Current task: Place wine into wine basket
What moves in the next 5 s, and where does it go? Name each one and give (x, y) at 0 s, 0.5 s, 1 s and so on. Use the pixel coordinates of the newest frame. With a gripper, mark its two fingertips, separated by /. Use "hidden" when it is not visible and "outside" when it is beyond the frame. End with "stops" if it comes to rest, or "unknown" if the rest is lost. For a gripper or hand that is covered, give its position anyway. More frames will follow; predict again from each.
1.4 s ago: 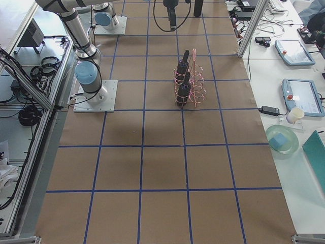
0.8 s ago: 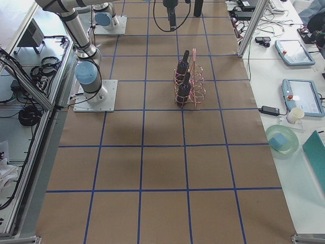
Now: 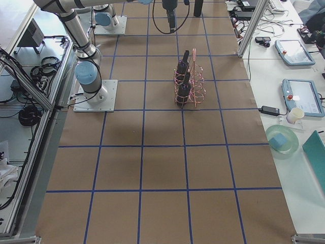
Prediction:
dark wine bottle: (199, 3) (199, 3) (199, 3) (199, 3) (199, 3) (199, 3) (199, 3) (199, 3) (198, 3) (196, 6) (189, 18)
robot's left gripper: outside outside outside outside outside outside outside outside outside outside (192, 9)/(193, 11)

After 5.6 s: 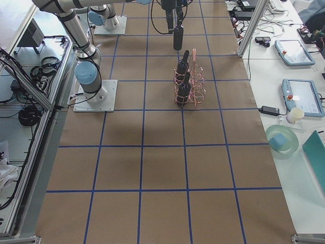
robot's left gripper: (179, 23)/(180, 26) (173, 25)/(174, 28) (173, 26)/(174, 29) (174, 27)/(175, 30) (175, 19)/(178, 25) outside/(187, 3) outside outside outside stops
robot's right gripper: (170, 25)/(171, 35) (170, 25)/(171, 35) (170, 25)/(171, 35) (170, 25)/(171, 35) (170, 25)/(171, 34) (169, 21)/(170, 31) (166, 14)/(166, 23) (172, 13)/(172, 21) (173, 19)/(172, 27) (174, 22)/(173, 30) (175, 24)/(175, 32)

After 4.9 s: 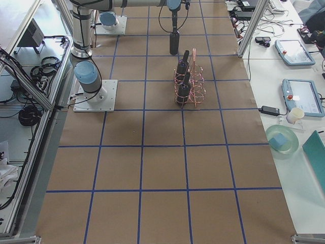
dark wine bottle: (174, 39) (174, 39) (174, 39) (174, 39) (174, 39) (174, 39) (174, 39) (174, 39) (172, 36) (170, 32) (169, 38)
robot's right gripper: (175, 23)/(174, 31) (176, 24)/(176, 32) (177, 24)/(177, 32) (177, 25)/(177, 33) (177, 26)/(177, 34) (176, 26)/(176, 33) (176, 26)/(175, 33) (175, 27)/(175, 32) (174, 29)/(174, 32) (171, 22)/(171, 25) (165, 18)/(164, 21)

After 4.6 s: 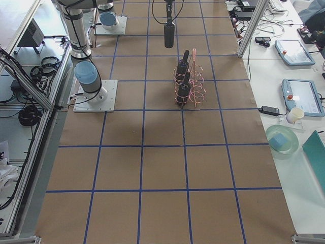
dark wine bottle: (169, 31) (169, 40) (170, 48) (173, 55) (178, 59) (183, 62) (185, 64) (185, 66) (186, 68) (185, 70) (184, 73)
robot's right gripper: (170, 20)/(169, 23) (164, 19)/(164, 22) (167, 31)/(166, 35) (176, 43)/(176, 47) (184, 48)/(184, 52) (186, 51)/(186, 55) (186, 53)/(186, 57) (187, 55)/(187, 59) (187, 56)/(187, 60) (185, 58)/(185, 63) (185, 63)/(185, 68)

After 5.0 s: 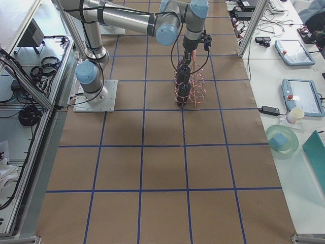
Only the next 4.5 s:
robot's right gripper: (185, 64)/(185, 68) (184, 65)/(184, 69) (184, 66)/(184, 70) (184, 67)/(183, 71) (183, 68)/(183, 72) (183, 69)/(183, 73) (185, 58)/(184, 69) (175, 38)/(175, 49) (171, 29)/(170, 39) (171, 27)/(171, 38)

